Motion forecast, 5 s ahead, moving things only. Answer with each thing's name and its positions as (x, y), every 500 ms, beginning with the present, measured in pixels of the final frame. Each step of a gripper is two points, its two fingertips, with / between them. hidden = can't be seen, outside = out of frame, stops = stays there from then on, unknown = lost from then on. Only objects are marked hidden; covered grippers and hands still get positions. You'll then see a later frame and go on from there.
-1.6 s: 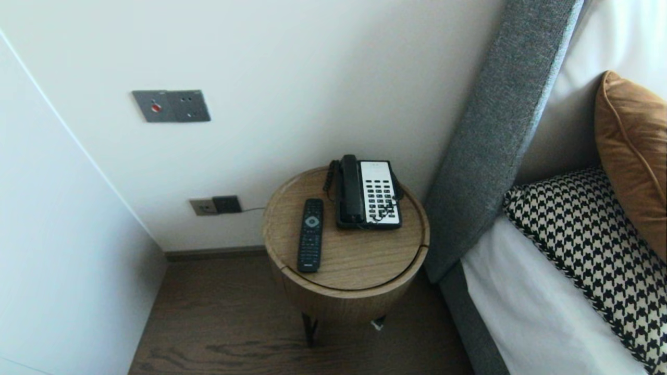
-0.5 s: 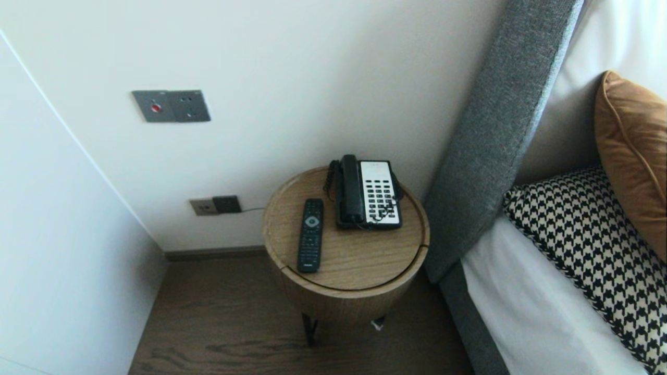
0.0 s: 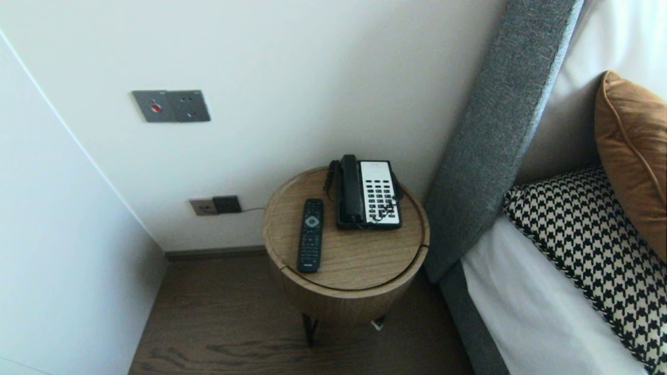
robot's left gripper: outside outside outside outside (84, 328)/(85, 328) (182, 302)/(183, 302) (273, 271)/(274, 270) (322, 283)/(323, 283) (331, 278)/(332, 278) (334, 282)/(335, 282) (335, 290)/(336, 290)

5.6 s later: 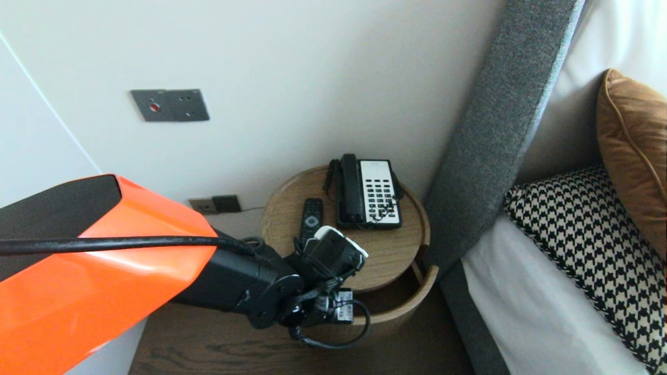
wooden drawer with curved front: (359, 297) (363, 312) (368, 327) (373, 342) stops
robot's left gripper: (332, 308)/(333, 308) (333, 339)/(334, 339) (343, 370)/(344, 370) (344, 374)/(345, 374) (336, 304)/(337, 304) (308, 238)/(309, 238) (298, 223)/(305, 222) (291, 227)/(322, 221) (294, 232)/(333, 226) (293, 224)/(334, 223) (289, 228)/(331, 229)

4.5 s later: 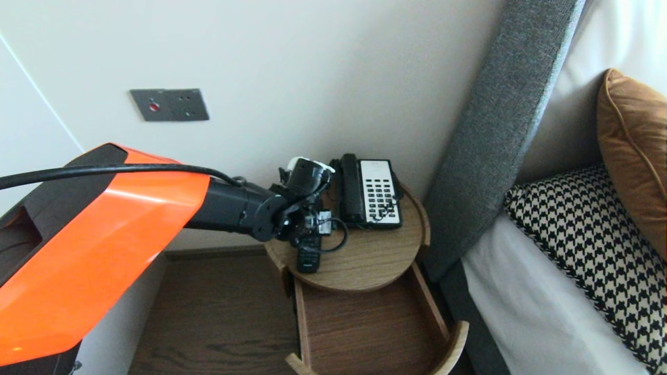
black remote control: (311, 235) (311, 235) (311, 235) (311, 235) (311, 239) (317, 240) (325, 245) (359, 283) (381, 311) (393, 328) (394, 340)
robot's left gripper: (293, 224)/(334, 224) (290, 228)/(332, 228) (291, 226)/(333, 226) (294, 225)/(328, 225) (304, 229)/(324, 229) (309, 226)/(329, 226) (318, 223)/(341, 225) (353, 252)/(379, 261) (390, 286)/(414, 306) (402, 305)/(423, 329) (402, 317)/(420, 342)

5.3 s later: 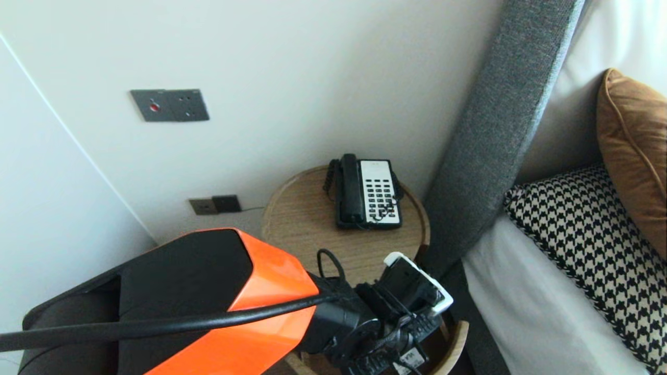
black remote control: (392, 346) (384, 347) (375, 348) (371, 344) (369, 341) stops
robot's left gripper: (399, 323)/(416, 348) (392, 330)/(408, 354) (381, 335)/(397, 358) (378, 328)/(393, 349) (374, 324)/(388, 345) (373, 322)/(388, 343) (371, 311)/(396, 345) (375, 299)/(406, 341) (370, 289)/(406, 336) (346, 295)/(362, 311) (292, 340)/(293, 341)

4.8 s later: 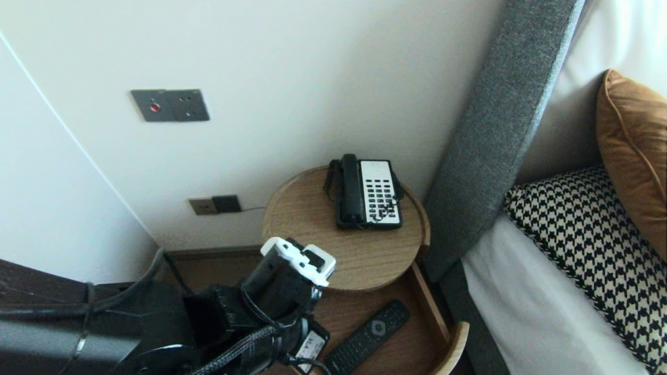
black remote control: (367, 337) (367, 337) (367, 337) (367, 337) (367, 337) (366, 333) (363, 322) (358, 308) hidden hidden hidden
wooden drawer with curved front: (373, 342) (373, 342) (373, 342) (373, 341) (373, 340) (372, 337) (369, 327) (365, 315) (359, 299) (354, 285) (353, 281)
robot's left gripper: (312, 317)/(313, 318) outside outside outside outside outside outside (332, 359)/(333, 359) (336, 332)/(337, 333) (335, 313)/(336, 313) (335, 301)/(336, 301)

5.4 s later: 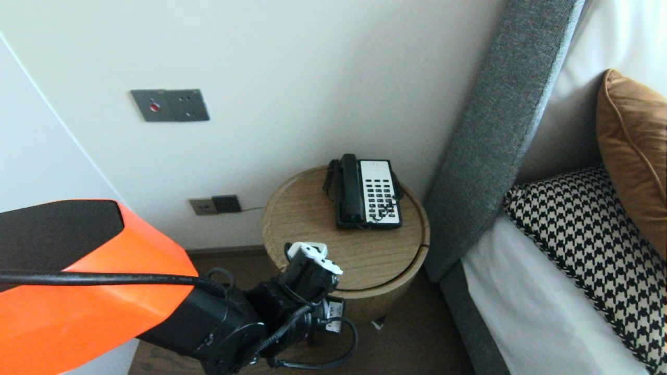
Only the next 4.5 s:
robot's left gripper: (330, 304)/(331, 304) (304, 324)/(305, 324) (238, 329)/(239, 329) (117, 336)/(119, 336) (24, 354)/(25, 354) outside outside outside outside outside

